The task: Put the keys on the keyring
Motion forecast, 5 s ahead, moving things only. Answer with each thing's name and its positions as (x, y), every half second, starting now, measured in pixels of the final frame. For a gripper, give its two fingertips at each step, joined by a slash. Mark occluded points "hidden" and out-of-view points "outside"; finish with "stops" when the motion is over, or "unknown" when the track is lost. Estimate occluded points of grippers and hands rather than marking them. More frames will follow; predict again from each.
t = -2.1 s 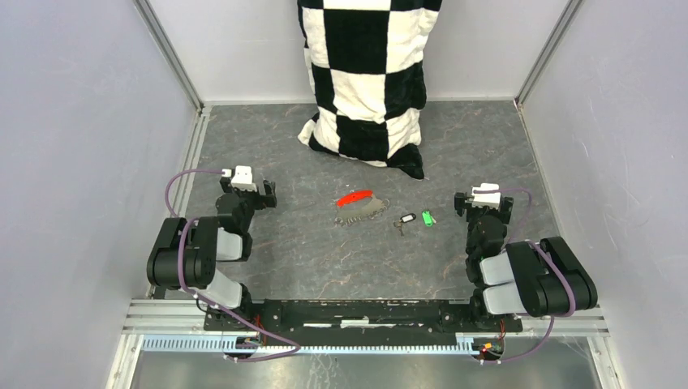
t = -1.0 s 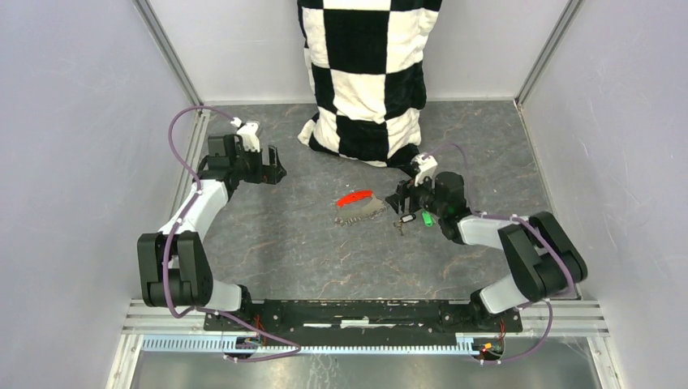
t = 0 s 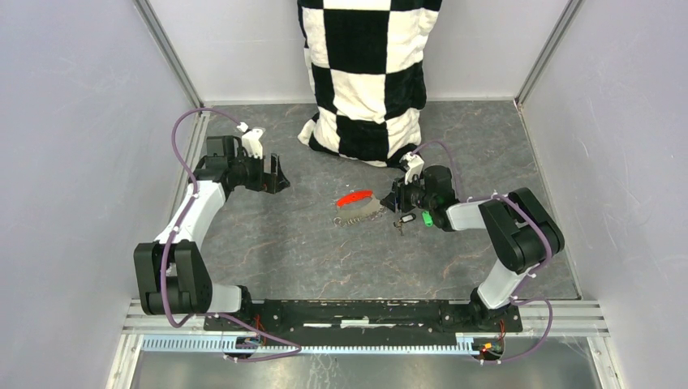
metal keyring with red handle: (359, 207) (358, 208) (357, 208) (357, 208) (357, 208) (349, 210) (331, 215) (308, 227) (320, 236) (310, 233) (305, 235)
robot's left gripper: (267, 179)/(288, 184) (267, 179)/(288, 185) (267, 180)/(288, 186) (268, 180)/(287, 186) (268, 180)/(287, 186) (273, 185)/(289, 191) (288, 181)/(297, 196) (298, 197)/(300, 222) (295, 206)/(296, 226) (295, 216)/(296, 225) (295, 219)/(296, 226)
robot's right gripper: (381, 201)/(388, 198) (382, 205)/(391, 200) (384, 200)/(393, 195) (382, 204)/(387, 202) (381, 203)/(381, 203) (378, 204)/(378, 204) (342, 205)/(342, 205) (307, 204)/(307, 204) (299, 217)/(299, 217) (298, 222)/(298, 222) (295, 223)/(295, 223)

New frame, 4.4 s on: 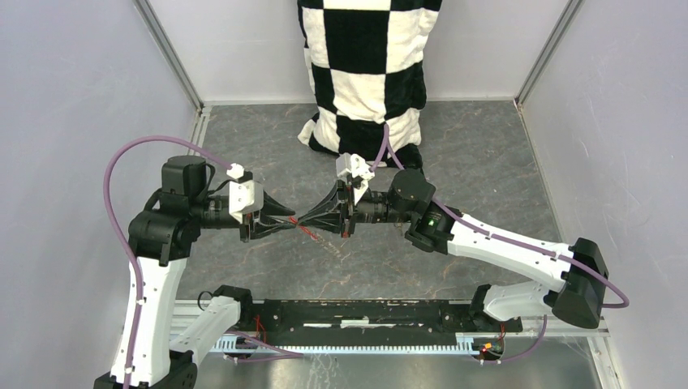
metal keyring with red handle: (311, 232) (306, 234) (301, 236) (297, 239) (299, 252) (302, 251) (303, 248) (305, 247) (308, 245) (310, 254) (306, 230)
robot's left gripper: (295, 215)/(296, 224) (295, 219)/(296, 226) (295, 222)/(295, 227) (295, 227)/(295, 227) (296, 241)/(296, 241) (295, 235)/(295, 235) (297, 227)/(297, 227) (296, 234)/(296, 234) (298, 231)/(298, 231) (299, 228)/(299, 228) (299, 216)/(298, 234)
robot's right gripper: (298, 222)/(298, 222) (295, 223)/(295, 223) (292, 222)/(292, 222) (291, 223)/(291, 217) (331, 231)/(331, 209) (313, 250)/(312, 227) (302, 239)/(302, 224) (299, 238)/(299, 222) (302, 234)/(303, 218) (296, 228)/(296, 228) (306, 223)/(306, 223)

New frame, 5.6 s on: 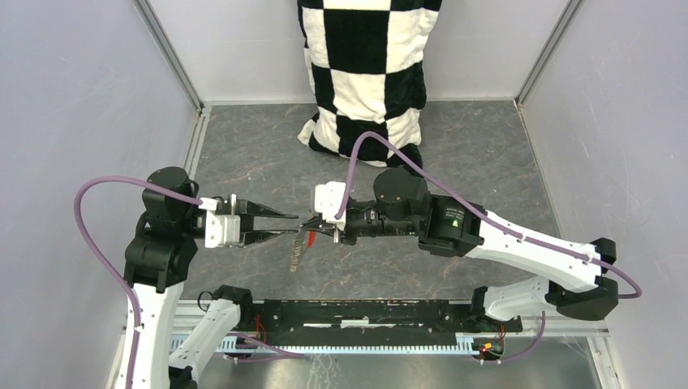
robot's left gripper: (298, 219)/(298, 229) (300, 223)/(300, 225) (303, 224)/(302, 237) (300, 220)/(297, 244) (299, 222)/(297, 237) (300, 224)/(299, 232) (301, 233)/(301, 233) stops
robot's right gripper: (302, 225)/(302, 225) (300, 225)/(300, 225) (304, 227)/(304, 227) (304, 229)/(304, 229) (303, 232)/(303, 232) (301, 232)/(301, 232) (300, 233)/(300, 233) (305, 237)/(306, 221) (332, 245)/(333, 227) (314, 238)/(314, 226) (308, 236)/(308, 234)

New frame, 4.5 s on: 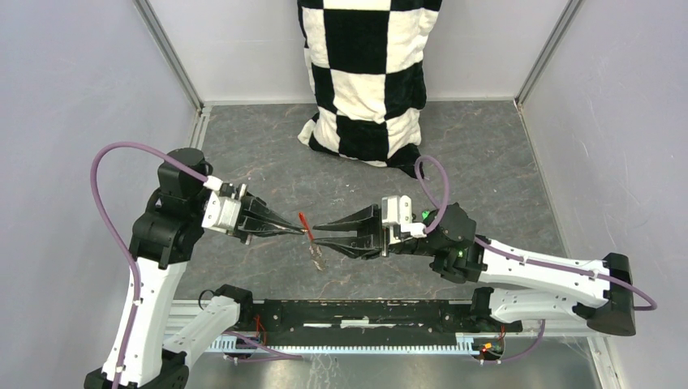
metal keyring with red handle: (312, 239) (314, 240) (316, 242) (317, 244) (312, 249) (314, 246) (316, 244) (312, 253) (306, 258) (315, 249) (322, 244)
robot's left gripper: (304, 232)/(304, 232) (303, 234)/(303, 234) (305, 228)/(303, 240) (305, 222)/(304, 231) (303, 227)/(303, 234) (304, 227)/(304, 230) (305, 234)/(305, 234) (301, 244)/(301, 244) (295, 255)/(295, 255) (303, 251)/(303, 251) (317, 240)/(317, 240)
robot's right gripper: (312, 238)/(313, 228) (308, 235)/(308, 235) (307, 230)/(307, 230) (314, 228)/(314, 228) (309, 229)/(309, 229) (307, 229)/(307, 229) (308, 236)/(309, 220) (341, 228)/(344, 212) (329, 232)/(331, 217) (332, 223)/(336, 206) (396, 188)/(416, 178)

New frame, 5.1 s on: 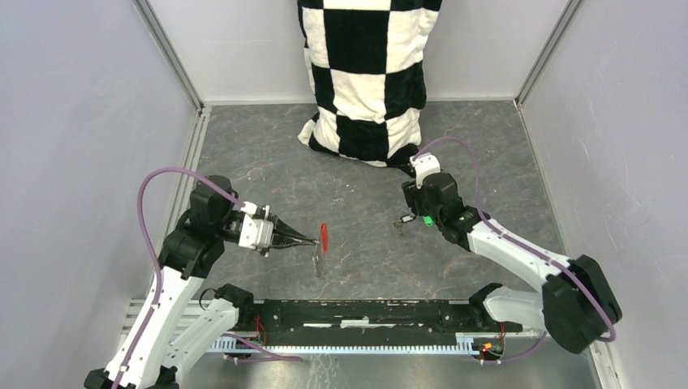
key with green tag: (429, 217) (429, 217) (429, 217) hidden (414, 212) (412, 210) (412, 210) (412, 210) (411, 210) (411, 210) hidden
robot's right gripper: (410, 199)/(430, 191) (420, 210)/(435, 207) (423, 213)/(433, 211) (415, 210)/(422, 210) (411, 203)/(415, 203) (412, 202)/(412, 202) (408, 199)/(414, 198) (409, 186)/(434, 187) (400, 196)/(426, 199) (401, 202)/(417, 206) (400, 201)/(414, 205)

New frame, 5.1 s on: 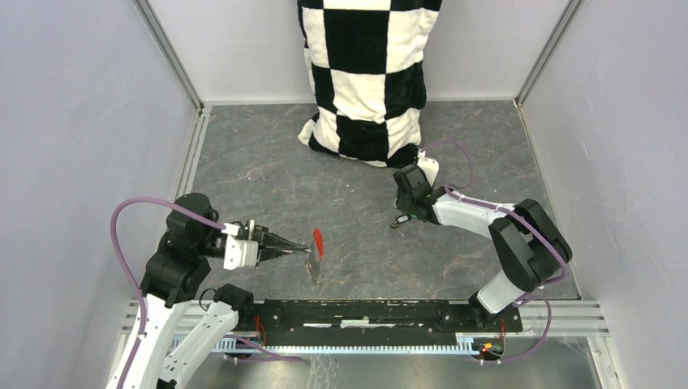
metal keyring with red handle: (315, 255) (313, 257) (312, 259) (312, 264) (314, 267) stops
key with green tag: hidden hidden hidden (383, 203) (363, 209) (338, 230) hidden hidden (327, 251) (325, 251) (322, 256)
robot's left gripper: (308, 250)/(308, 250) (308, 251)/(308, 251) (306, 254)/(306, 254) (306, 256)/(306, 256) (307, 261)/(307, 261) stops
robot's right gripper: (400, 201)/(414, 205) (405, 200)/(413, 202) (410, 200)/(412, 200) (404, 194)/(404, 194) (355, 202)/(355, 202) (334, 227)/(334, 227) (332, 254)/(332, 254) (328, 255)/(328, 255) (326, 252)/(326, 252) (325, 252)/(325, 252) (319, 258)/(319, 258)

